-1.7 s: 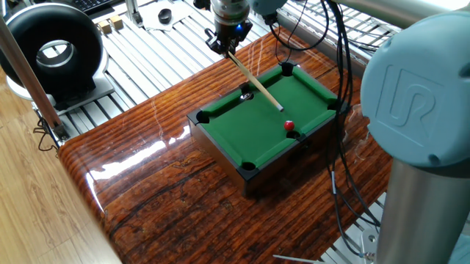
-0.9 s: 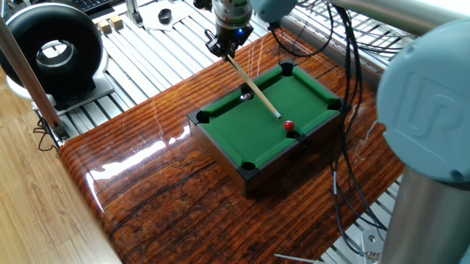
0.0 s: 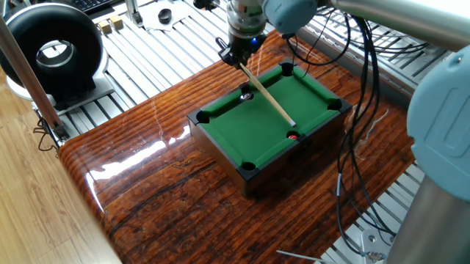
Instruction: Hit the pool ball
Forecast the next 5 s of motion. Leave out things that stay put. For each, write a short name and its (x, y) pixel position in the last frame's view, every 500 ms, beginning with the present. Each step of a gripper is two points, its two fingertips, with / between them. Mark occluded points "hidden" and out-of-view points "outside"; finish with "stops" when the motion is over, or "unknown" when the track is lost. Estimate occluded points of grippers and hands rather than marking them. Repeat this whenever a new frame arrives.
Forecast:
wooden pool cue with black handle: (256, 82) (248, 78) (244, 78) (240, 80) (235, 82) (233, 88) (232, 94) (233, 103) (233, 103) stops
gripper: (239, 66)/(239, 65) (232, 61)/(232, 61) (226, 61)/(226, 61) (221, 64)/(222, 63) (217, 66)/(218, 65) (210, 72)/(211, 72) (206, 84)/(206, 84) (206, 99)/(206, 99) (208, 103)/(208, 103) (209, 106)/(209, 105) (208, 108)/(208, 104)

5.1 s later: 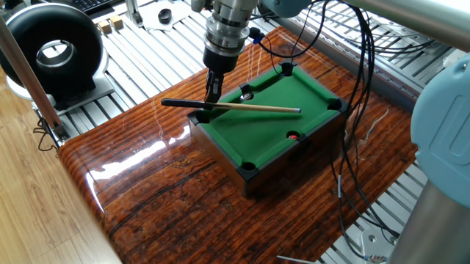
gripper: (207, 109)/(207, 103) (206, 111)/(207, 101) (205, 112)/(206, 100) (203, 110)/(204, 97) (202, 108)/(205, 95) (203, 106)/(208, 93) (204, 100)/(213, 88) (213, 84)/(214, 83) (230, 66)/(231, 66) (231, 60)/(231, 60) (229, 59)/(229, 59)

